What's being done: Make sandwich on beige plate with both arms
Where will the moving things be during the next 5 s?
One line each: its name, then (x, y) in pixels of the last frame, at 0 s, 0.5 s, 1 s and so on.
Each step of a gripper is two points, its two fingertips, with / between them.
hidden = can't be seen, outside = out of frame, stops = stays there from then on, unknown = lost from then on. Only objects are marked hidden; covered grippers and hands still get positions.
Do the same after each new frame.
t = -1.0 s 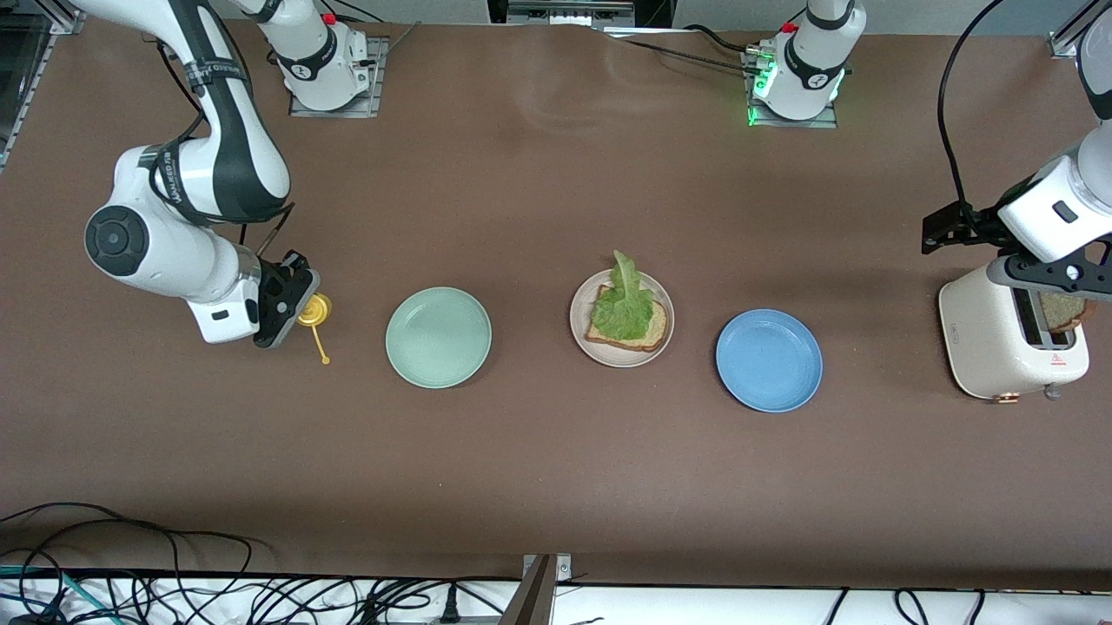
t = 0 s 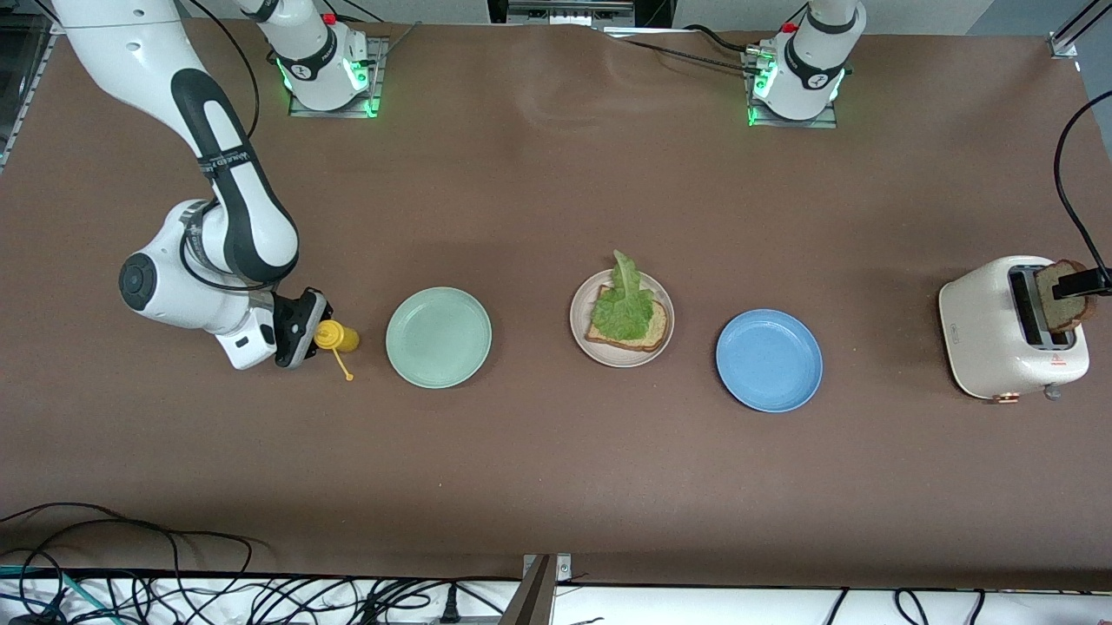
slice of bread: (1060, 297) (1060, 297) (1060, 297) (1068, 298) (1076, 288) (996, 290) (844, 288) (696, 280) (630, 286) (629, 300) (627, 314)
robot's left gripper: (1057, 293)/outside (1049, 295)/(1106, 290) (1051, 293)/(1078, 292) (1070, 293)/(1077, 293) (1103, 275)/(1109, 275) (1013, 278)/(1019, 280) (867, 285)/(871, 287) (710, 274)/(713, 276) (638, 291)/(640, 292) (636, 303)/(638, 305) (651, 308)/(661, 320)
robot's right gripper: (331, 342)/(336, 329) (342, 349)/(347, 336) (335, 356)/(347, 329) (320, 363)/(340, 320) (291, 342)/(314, 300) (274, 319)/(301, 281) (249, 306)/(287, 281) (241, 270)/(292, 263) (207, 227)/(267, 227) (205, 223)/(266, 224) (189, 232)/(250, 235)

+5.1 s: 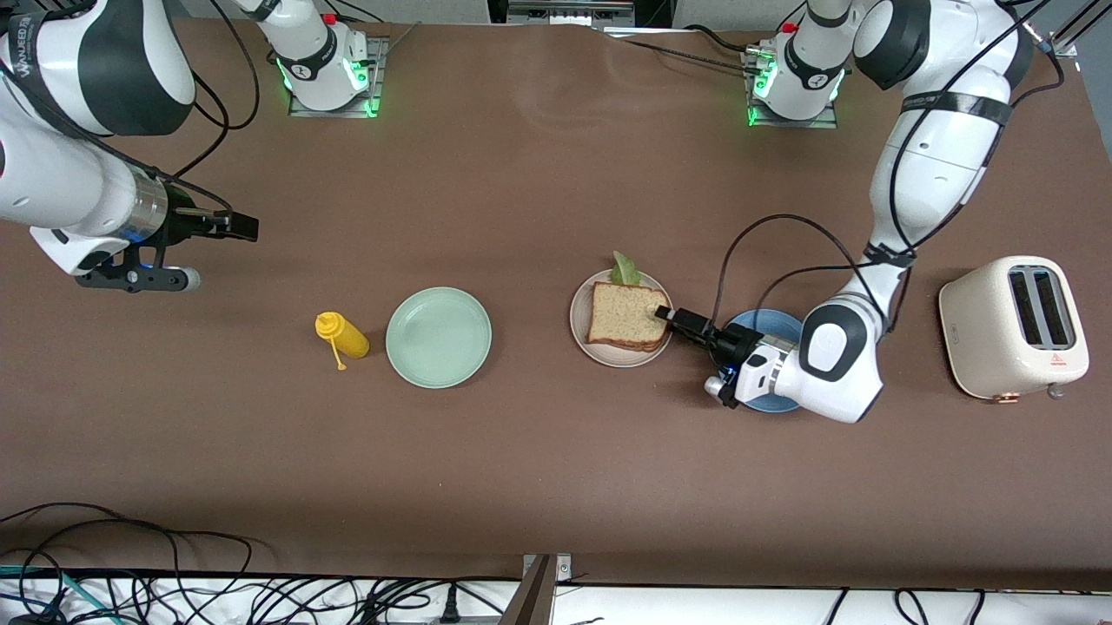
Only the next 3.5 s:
robot's left gripper: (657, 309)/(670, 323) (700, 316)/(720, 339) (751, 317)/(789, 342) (818, 278)/(875, 304) (865, 239)/(934, 260) (902, 217)/(972, 232) (903, 217)/(971, 224) (914, 219)/(982, 224)
robot's right gripper: (190, 232)/(251, 235) (192, 232)/(253, 235) (196, 232)/(257, 234) (201, 232)/(263, 233) (203, 223)/(264, 225) (188, 222)/(251, 225) (149, 229)/(215, 228) (164, 231)/(227, 228)

